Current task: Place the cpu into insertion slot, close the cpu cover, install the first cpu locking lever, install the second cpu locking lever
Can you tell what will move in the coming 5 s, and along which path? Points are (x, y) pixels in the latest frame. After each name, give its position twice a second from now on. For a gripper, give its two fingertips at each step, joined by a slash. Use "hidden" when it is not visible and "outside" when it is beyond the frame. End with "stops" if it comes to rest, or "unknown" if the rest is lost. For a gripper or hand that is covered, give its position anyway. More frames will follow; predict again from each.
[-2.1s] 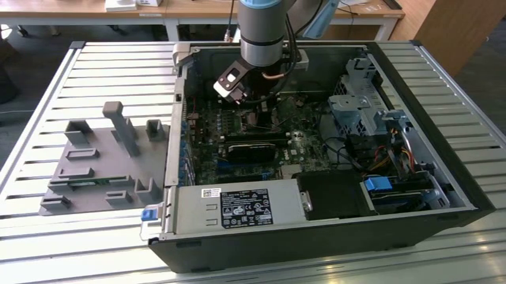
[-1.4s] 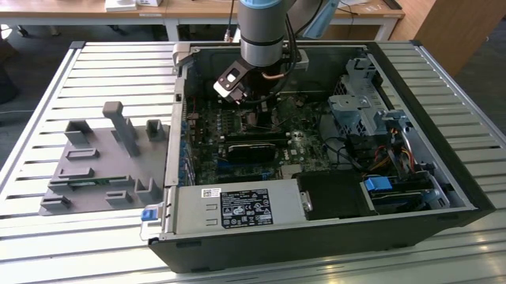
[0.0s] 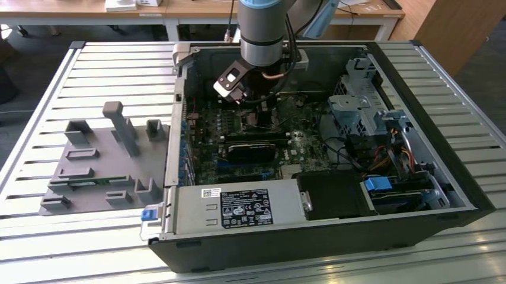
gripper: (260, 134)/(257, 118) (260, 133)/(257, 117) (260, 132)/(257, 115) (260, 130)/(258, 114) (260, 128)/(258, 118) (259, 124)/(259, 121) stops

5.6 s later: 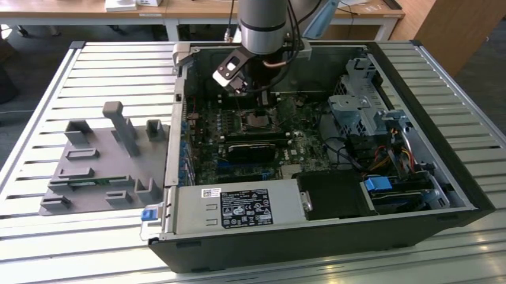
gripper: (259, 120)/(259, 120) (260, 120)/(260, 120) (260, 119)/(260, 119) (260, 117)/(260, 117) (261, 112)/(260, 112) (261, 106)/(261, 106) (262, 107)/(261, 107) (263, 108)/(263, 108) (269, 107)/(269, 107) (274, 107)/(274, 107) (275, 107)/(275, 107)

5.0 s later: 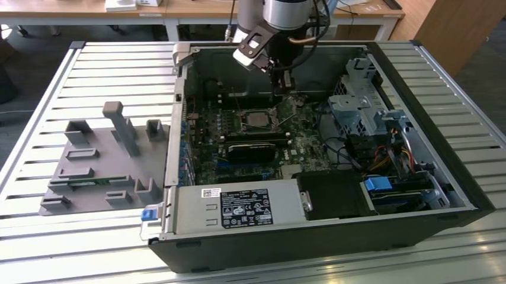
gripper: (275, 107)/(275, 107) (277, 106)/(277, 106) (281, 106)/(280, 105) (283, 105)/(283, 105) (287, 106)/(287, 105) (290, 106)/(290, 105) (292, 106)/(292, 106) (294, 106)/(293, 106) stops

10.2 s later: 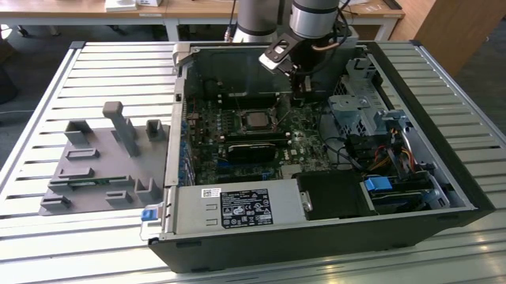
metal CPU socket cover: (282, 110) (281, 109) (280, 109) (278, 109) (277, 108) (276, 108) (274, 107) (273, 107) stops
gripper: (294, 110)/(294, 110) (292, 110)/(292, 110) (289, 110)/(289, 110) (287, 111)/(287, 111) (284, 111)/(284, 111) (282, 111)/(281, 111) (279, 112)/(279, 111) (277, 112)/(277, 112) (275, 112)/(275, 112) stops

